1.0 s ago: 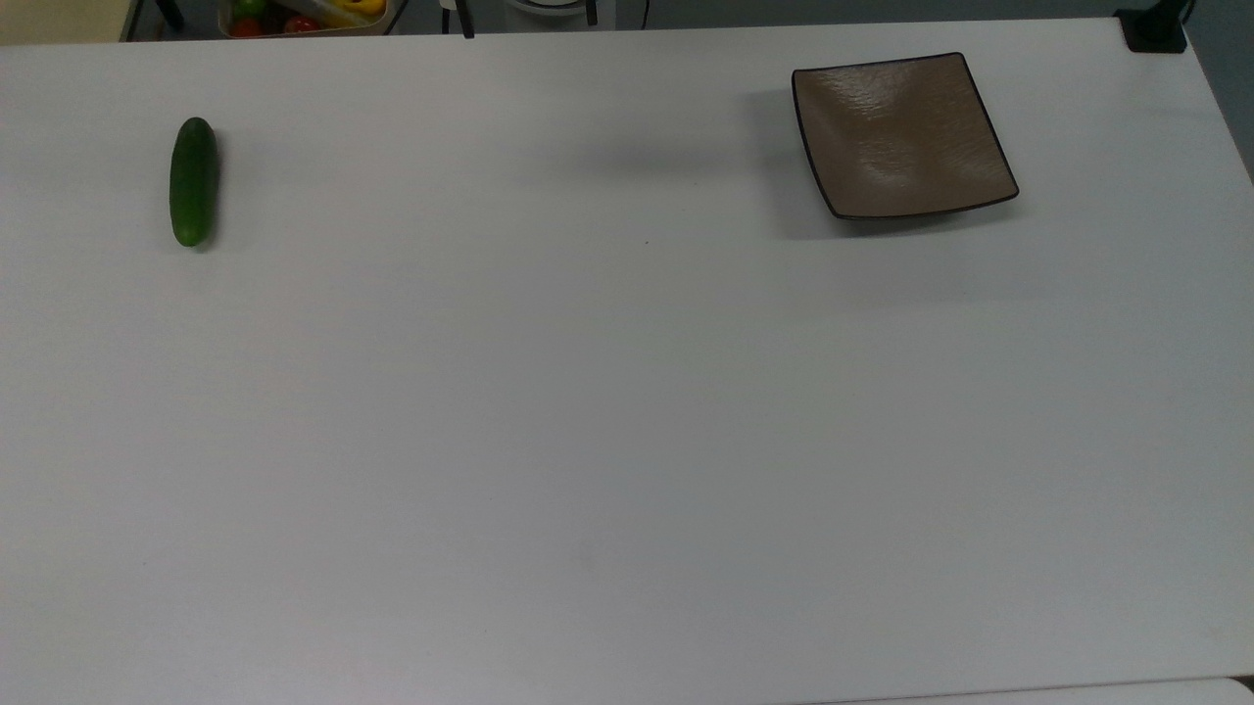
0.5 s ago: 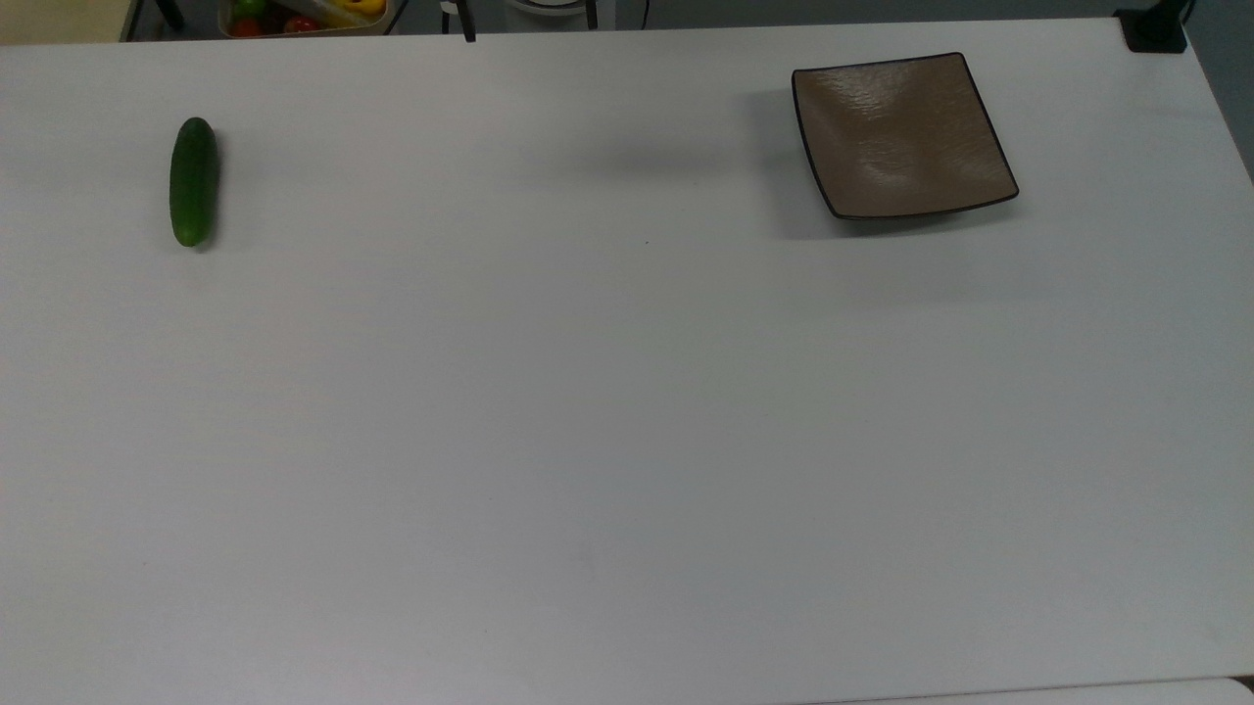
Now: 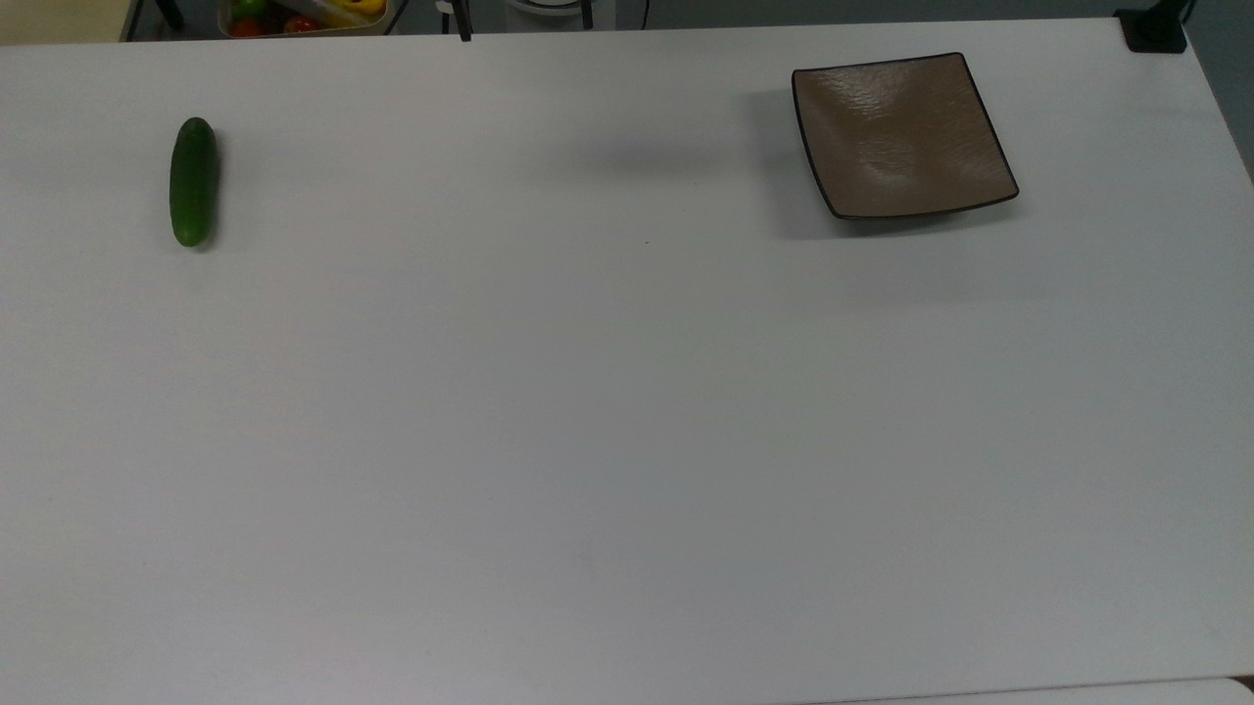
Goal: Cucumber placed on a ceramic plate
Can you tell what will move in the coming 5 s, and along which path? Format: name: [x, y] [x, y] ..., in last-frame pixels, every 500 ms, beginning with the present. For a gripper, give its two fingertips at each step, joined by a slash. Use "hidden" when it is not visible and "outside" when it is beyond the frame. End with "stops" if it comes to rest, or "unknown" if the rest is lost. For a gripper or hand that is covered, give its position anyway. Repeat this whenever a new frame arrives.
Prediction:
green cucumber: [194, 182] [194, 182] [194, 182] [194, 182] [194, 182] [194, 184] [189, 178] [185, 127] [245, 50] [437, 14] [683, 13]
black two-finger gripper: [466, 39]/[588, 27] outside [127, 114]/[229, 116] [129, 150]/[225, 154] [141, 183]/[228, 189] [164, 188]/[225, 194] [164, 184]/[217, 191] [156, 133]/[215, 140] [215, 55]/[280, 54] [406, 22]/[471, 7] [650, 30]/[714, 8]

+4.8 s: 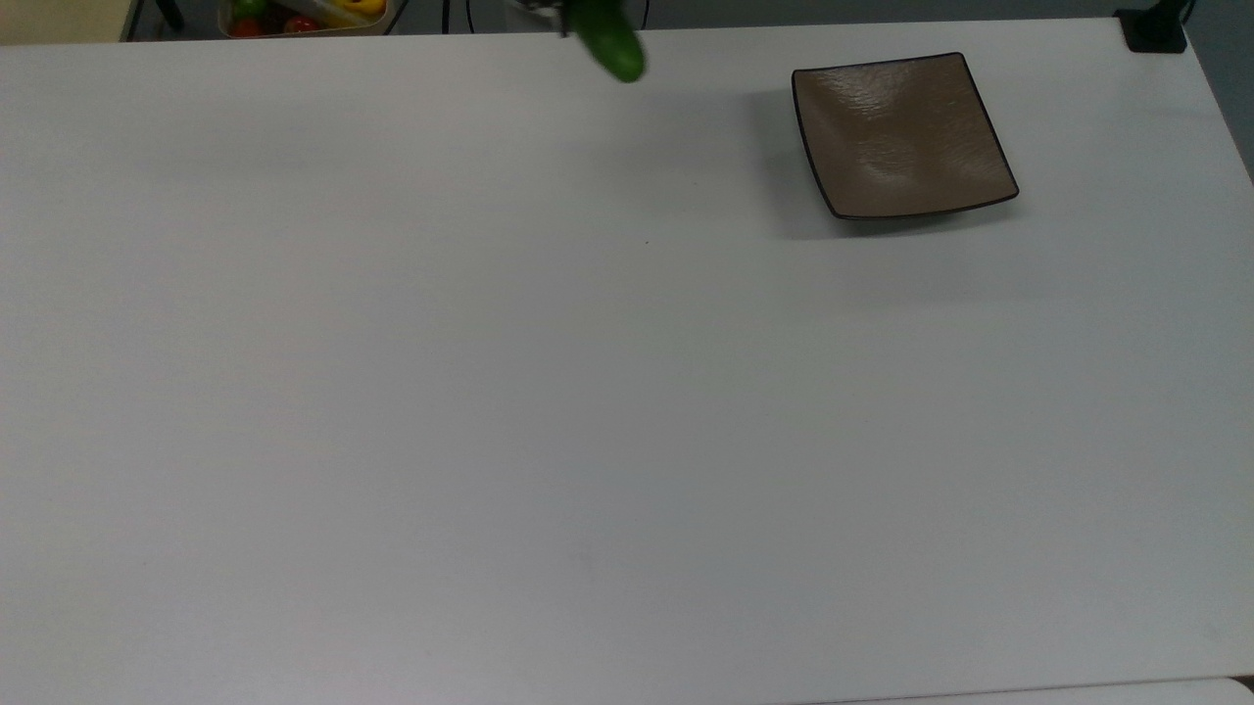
green cucumber: [596, 18] [816, 6] [884, 69] [909, 122] [906, 136] [901, 144] stops
black two-finger gripper: [564, 35]/[627, 14] [778, 22]/[845, 0] [851, 75]/[911, 56] [878, 128]/[935, 112] [877, 145]/[931, 128] [871, 155]/[935, 141] [861, 126]/[949, 123] [871, 42]/[972, 37] outside outside outside

